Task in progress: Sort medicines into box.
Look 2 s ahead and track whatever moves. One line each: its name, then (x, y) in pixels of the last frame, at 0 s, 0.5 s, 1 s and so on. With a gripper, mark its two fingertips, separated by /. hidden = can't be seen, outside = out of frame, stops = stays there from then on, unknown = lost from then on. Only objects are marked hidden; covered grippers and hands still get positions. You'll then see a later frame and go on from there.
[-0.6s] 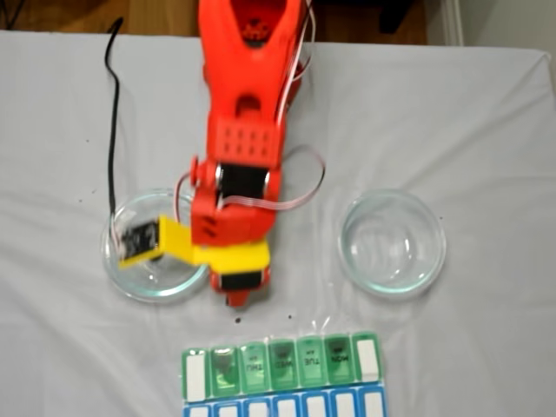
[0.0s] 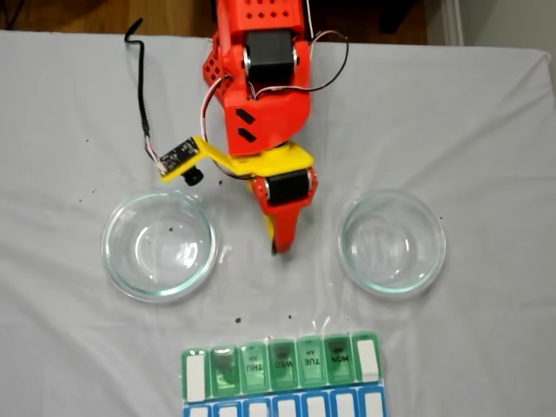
gripper: (273, 253)/(273, 253) (262, 177)/(262, 177) stops

